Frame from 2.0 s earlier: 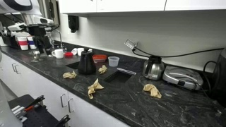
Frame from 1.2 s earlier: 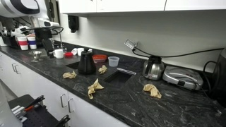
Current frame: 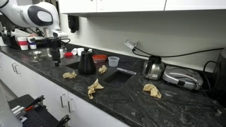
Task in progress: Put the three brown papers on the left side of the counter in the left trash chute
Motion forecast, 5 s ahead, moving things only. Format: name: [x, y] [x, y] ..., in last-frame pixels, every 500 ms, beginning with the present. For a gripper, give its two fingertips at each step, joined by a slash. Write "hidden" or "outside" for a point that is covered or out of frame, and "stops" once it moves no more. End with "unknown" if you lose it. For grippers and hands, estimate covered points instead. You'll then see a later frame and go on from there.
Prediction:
crumpled brown paper: [70, 75] [70, 75] [71, 75] [72, 75] [72, 74] [72, 69] [64, 61] [66, 58] hidden hidden hidden
gripper: [58, 66]/[59, 63] [62, 75]/[64, 71] [64, 80]/[66, 75] [66, 80]/[67, 76] [67, 78]/[68, 77] [67, 73]/[67, 73] [59, 65]/[59, 64] [61, 62]/[61, 62] [77, 64]/[77, 63] [81, 67]/[80, 67] [80, 66]/[77, 65]

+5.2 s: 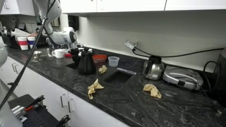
gripper: [80, 66]/[77, 65] [80, 63]/[75, 61] [75, 65]/[70, 63] [76, 66]/[71, 63] [74, 71]/[69, 68] [77, 72]/[74, 69] [80, 77]/[81, 73] [81, 81]/[86, 77] [81, 80]/[86, 77] [80, 79]/[84, 76] [75, 79]/[79, 75]

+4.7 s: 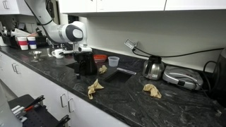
crumpled brown paper: [94, 88] [94, 88] [94, 88] [94, 88] [95, 88] [98, 86] [100, 85] [99, 85] [99, 84] [93, 78] [87, 70]
gripper: [79, 78]/[83, 75] [74, 80]/[78, 76] [80, 81]/[89, 76] [90, 82]/[100, 78] [95, 86]/[105, 82] [99, 85]/[105, 83] [101, 83]/[101, 83] [100, 83]/[100, 83] [101, 78]/[101, 78] [90, 72]/[90, 72] [82, 65]/[82, 65]

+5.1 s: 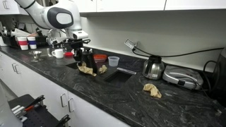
crumpled brown paper: [86, 69] [85, 69] [77, 65] [64, 57] [64, 57] [72, 61] [75, 66] hidden hidden hidden hidden
gripper: [80, 65]/[80, 65] [79, 64]/[79, 64] [73, 62]/[73, 62] [59, 53]/[59, 53] [58, 54]/[58, 54] [70, 59]/[70, 59] [75, 61]/[73, 60] [77, 60]/[74, 56] [72, 57]/[68, 54] [67, 54]/[65, 50] [71, 55]/[73, 51]

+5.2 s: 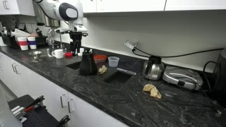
gripper: [75, 56]/[79, 53] [82, 56]/[90, 52] [82, 55]/[92, 52] [84, 55]/[94, 51] [101, 60]/[110, 55] [102, 60]/[111, 55] [102, 60]/[111, 56] [106, 61]/[114, 56] [105, 64]/[113, 60] [102, 68]/[109, 63] [100, 67]/[106, 63]

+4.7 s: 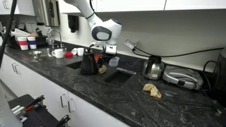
crumpled brown paper: [103, 69] [103, 69] [103, 69] [104, 69] [104, 69] [111, 66] [113, 61] [97, 50] [79, 41] [58, 42] [58, 45]
gripper: [101, 68]/[107, 63] [99, 67]/[105, 63] [100, 70]/[106, 65] [101, 71]/[106, 67] [103, 70]/[105, 69] [110, 67]/[110, 67] [118, 62]/[118, 62] [106, 53]/[106, 53] [79, 41]/[79, 40] [58, 43]/[58, 43] [59, 44]/[59, 44]

